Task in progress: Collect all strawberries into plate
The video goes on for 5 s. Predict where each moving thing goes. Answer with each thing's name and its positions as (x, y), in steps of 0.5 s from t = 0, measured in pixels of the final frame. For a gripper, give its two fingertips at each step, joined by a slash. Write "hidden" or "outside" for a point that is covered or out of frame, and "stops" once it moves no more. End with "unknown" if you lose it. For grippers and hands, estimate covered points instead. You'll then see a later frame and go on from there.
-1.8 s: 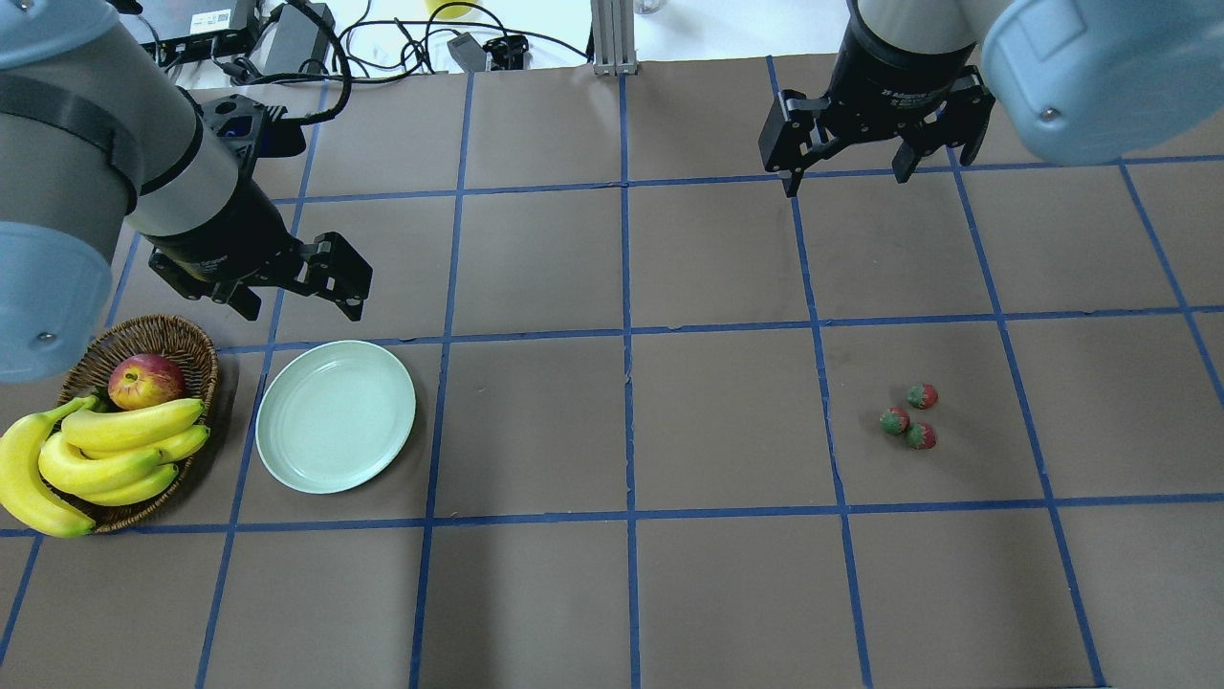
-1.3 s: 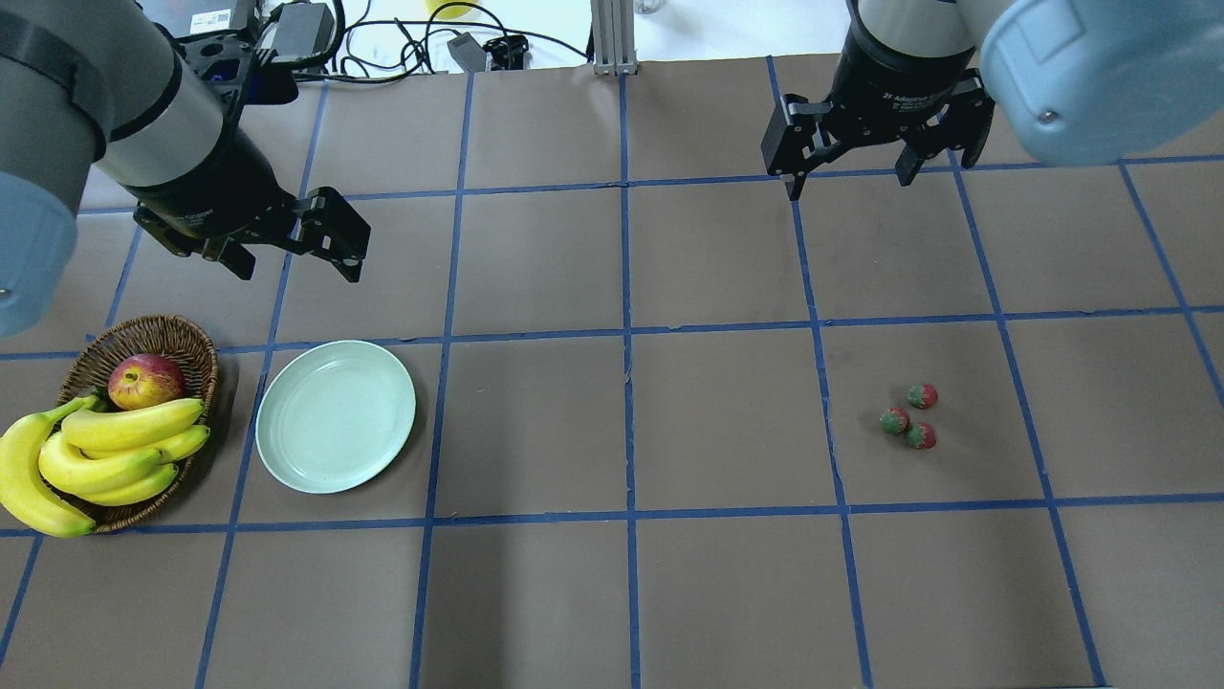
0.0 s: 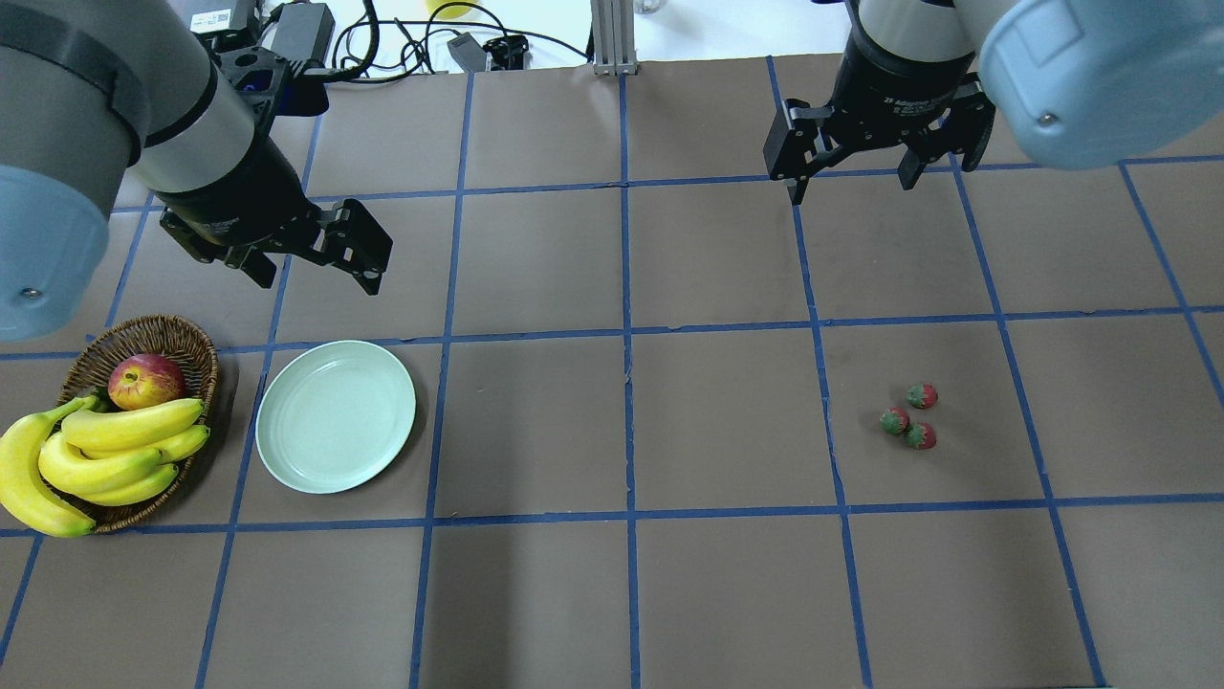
red strawberry: (895, 421) (895, 421) (895, 421) (895, 428) (895, 435) (897, 438) (892, 437) (861, 424) (826, 409) (781, 395) (624, 388)
red strawberry: (920, 436) (920, 436) (920, 437) (915, 447) (911, 457) stops
robot's left gripper: (281, 285)/(378, 291) (284, 293)/(380, 297) (291, 301)/(386, 306) (296, 305)/(389, 308) (300, 309)/(392, 313) (302, 309)/(394, 314) (300, 302)/(392, 307) (299, 303)/(391, 308) (299, 299)/(392, 303) (297, 292)/(389, 297) (254, 289)/(346, 286)
robot's right gripper: (798, 200)/(899, 187) (826, 290)/(916, 282) (859, 390)/(935, 397) (854, 417)/(921, 423) (874, 425)/(896, 427) (876, 427)/(898, 429) (869, 434)/(903, 436) (864, 439)/(896, 441) (829, 404)/(856, 405) (713, 393)/(741, 397) (567, 383)/(594, 389)

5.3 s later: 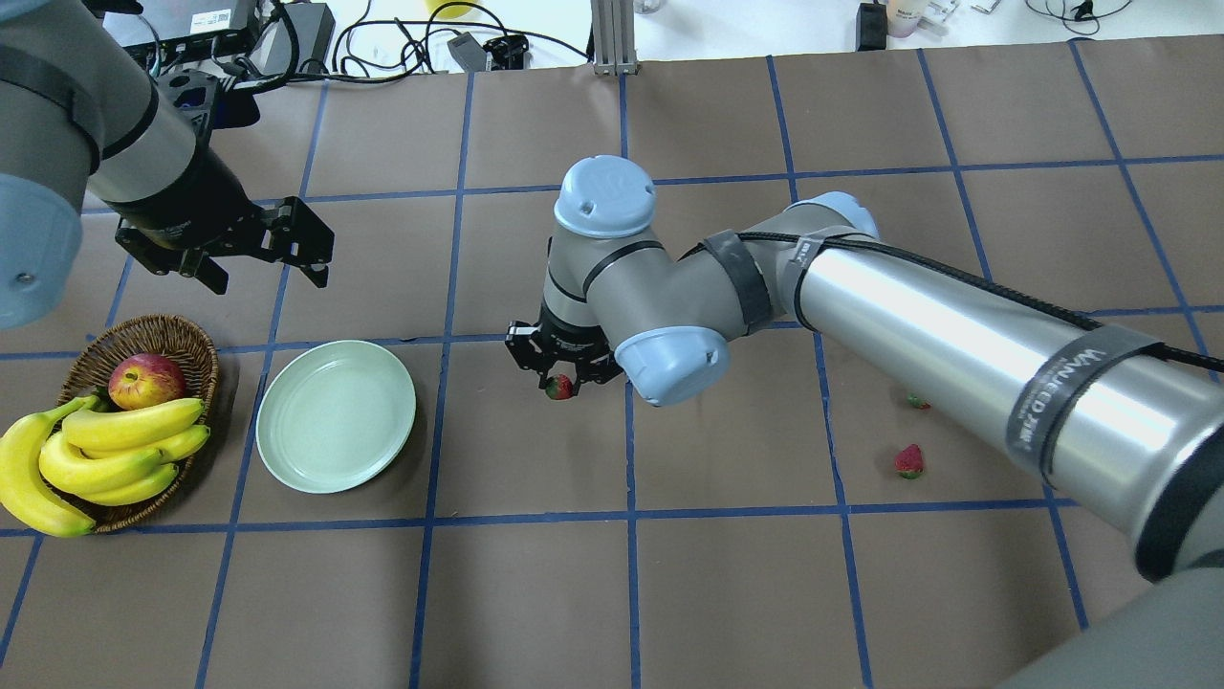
red strawberry: (558, 387) (502, 375) stops
red strawberry: (908, 461) (908, 461) (908, 461) (908, 461) (908, 461) (908, 461) (898, 457) (874, 448) (748, 408) (612, 387) (536, 380)
robot's left gripper: (227, 289)/(319, 281) (223, 288)/(315, 279) (222, 288)/(315, 279) (225, 289)/(317, 279) (228, 292)/(319, 283) (227, 293)/(318, 285) (221, 295)/(314, 287) (228, 301)/(319, 291) (235, 304)/(325, 295) (244, 301)/(331, 292) (254, 308)/(340, 298)
robot's right gripper: (525, 388)/(559, 394) (576, 369)/(649, 372) (763, 361)/(843, 362) (849, 386)/(931, 394) (865, 449)/(944, 457) (865, 459)/(936, 469) (879, 466)/(923, 472) (867, 457)/(894, 461) (733, 411)/(758, 416) (582, 389)/(606, 396) (512, 386)/(540, 392)

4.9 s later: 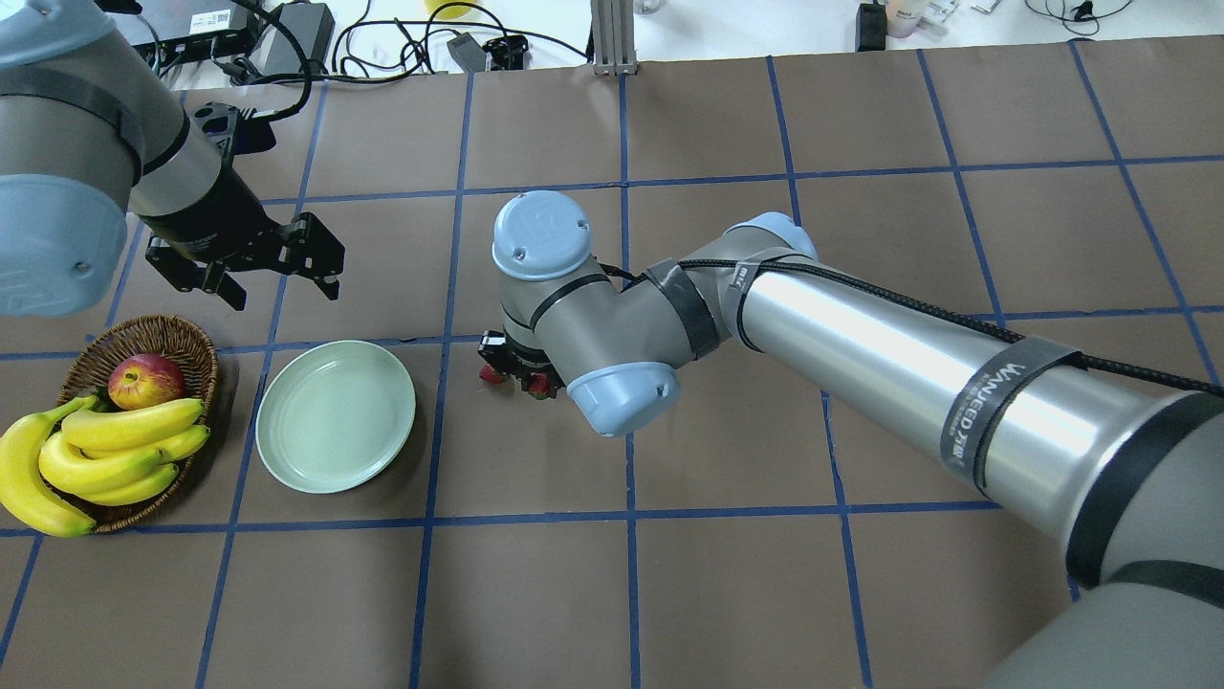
red strawberry: (495, 373) (495, 373) (495, 373) (495, 373) (495, 373) (495, 373) (495, 373) (495, 373) (495, 373) (496, 373) (446, 365)
red strawberry: hidden (922, 396) (922, 396) (922, 396) (922, 396) (922, 396) (922, 396) (920, 393) (879, 381) (785, 382) (675, 394)
robot's left gripper: (252, 306)/(337, 296) (274, 325)/(356, 312) (335, 304)/(411, 285) (403, 310)/(473, 291) (441, 349)/(506, 342) (456, 384)/(508, 383) (463, 387)/(513, 386) (478, 388)/(511, 387) (479, 382)/(513, 383) (488, 382)/(513, 383) (471, 366)/(497, 367)
robot's right gripper: (518, 387)/(543, 393) (524, 368)/(586, 382) (720, 265)/(798, 285) (881, 274)/(959, 286) (881, 352)/(952, 360) (876, 384)/(946, 392) (886, 397)/(947, 403) (900, 400)/(929, 403) (861, 383)/(889, 387) (749, 390)/(777, 396) (633, 402)/(660, 410)

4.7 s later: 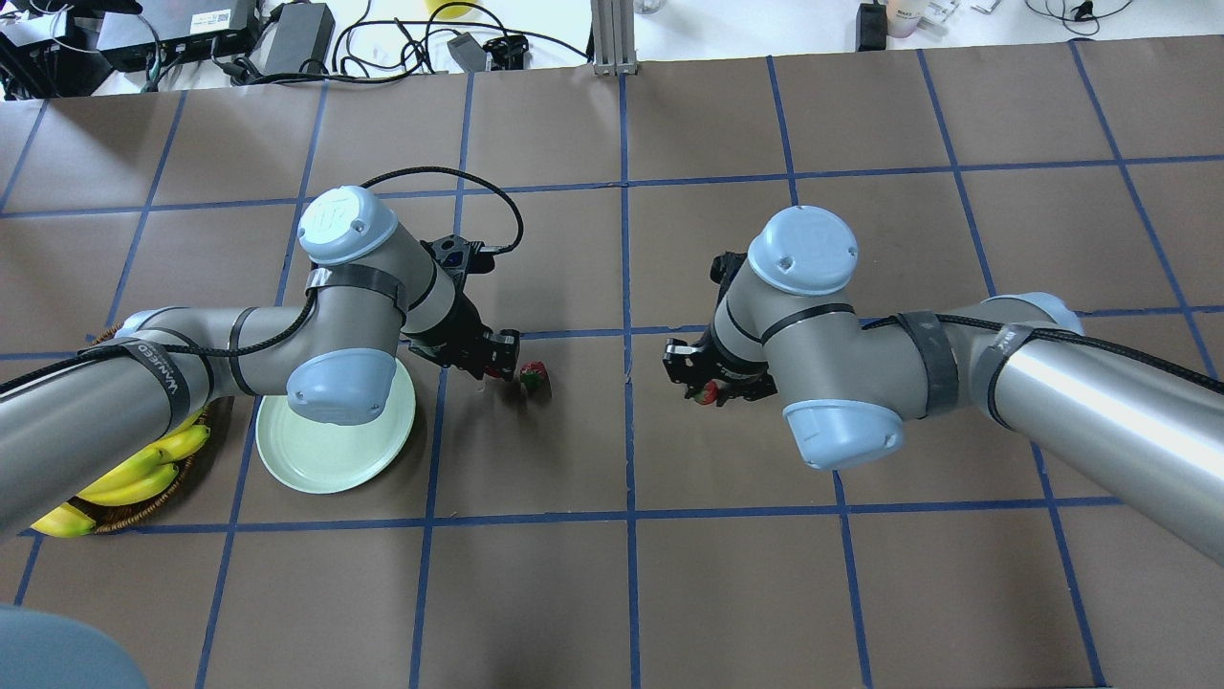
red strawberry: (497, 369) (398, 361) (301, 354) (294, 390) (309, 385) (314, 378) (314, 377) hidden hidden hidden hidden
red strawberry: (535, 375) (535, 375) (535, 375) (535, 375) (535, 375) (535, 375) (535, 375) (533, 373) (530, 370) (527, 366) (450, 387)
red strawberry: (706, 392) (646, 396) (589, 401) (594, 411) stops
robot's left gripper: (489, 379)/(514, 380) (428, 353)/(455, 353) (299, 362)/(325, 358) (284, 402)/(310, 395) (276, 404)/(328, 390) (317, 351)/(384, 340) (416, 319)/(483, 318) (478, 347)/(540, 351) (503, 364)/(561, 371) (522, 368)/(548, 371) (452, 328)/(474, 328)
robot's right gripper: (688, 395)/(716, 402) (599, 406)/(625, 414) (566, 398)/(600, 412) (608, 360)/(680, 378) (746, 241)/(835, 251) (805, 129)/(911, 139) (802, 126)/(903, 134) (815, 160)/(921, 166) (815, 142)/(920, 149) (816, 147)/(922, 153) (817, 155)/(924, 161)

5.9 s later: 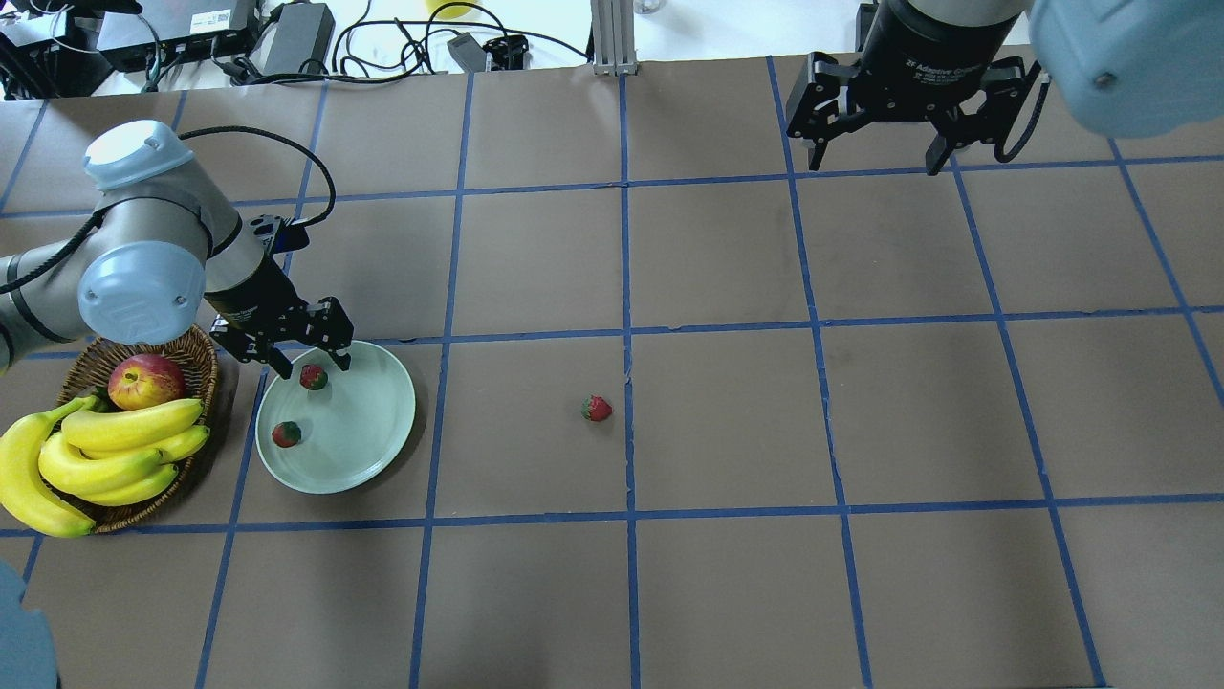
red strawberry: (287, 434) (343, 443) (363, 446) (384, 440) stops
red strawberry: (597, 408) (597, 408) (597, 408) (597, 408) (597, 408) (597, 408) (586, 383) (483, 330) (347, 344) (351, 373) (356, 383)
robot's left gripper: (302, 376)/(344, 370) (339, 346)/(408, 335) (451, 335)/(521, 322) (537, 374)/(602, 352) (564, 408)/(624, 388) (579, 418)/(620, 405) (583, 397)/(606, 390) (458, 317)/(482, 309) (334, 349)/(359, 344) (302, 361)/(352, 351) (245, 278)/(321, 267)

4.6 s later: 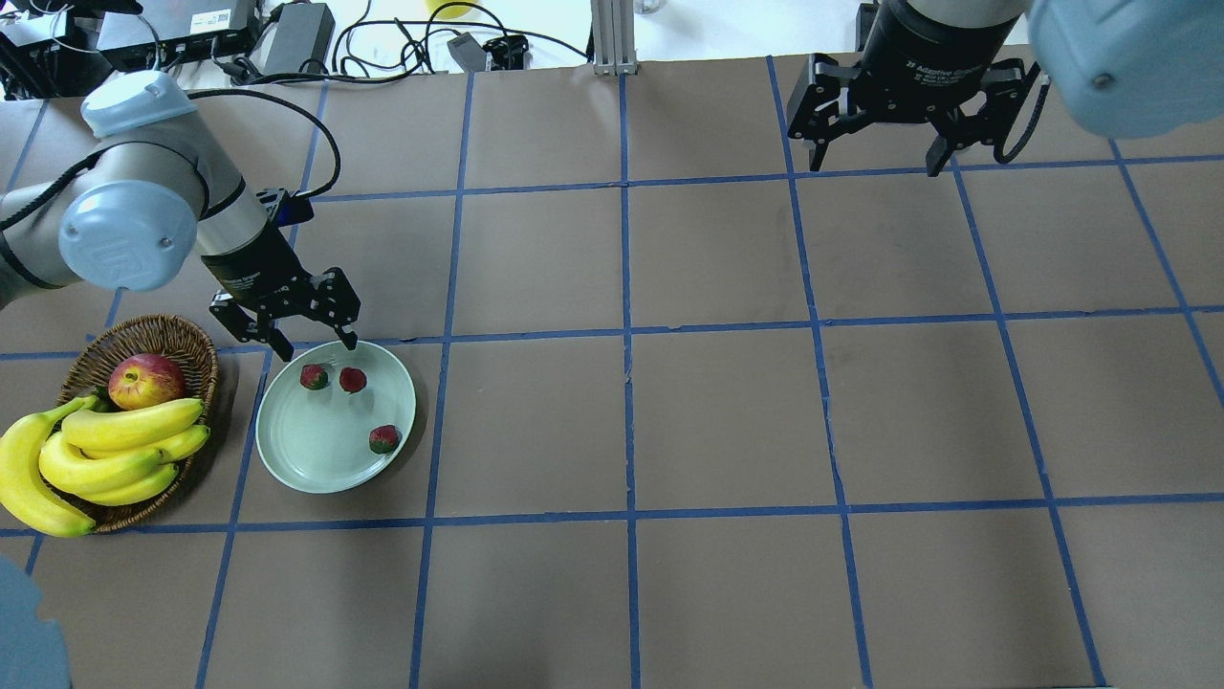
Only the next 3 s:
robot's left gripper: (291, 353)/(353, 341) (235, 261)/(313, 250) (216, 218)/(302, 208) (245, 201)/(336, 198) (276, 214)/(369, 217) (290, 219)/(384, 224) (276, 230)/(373, 236)

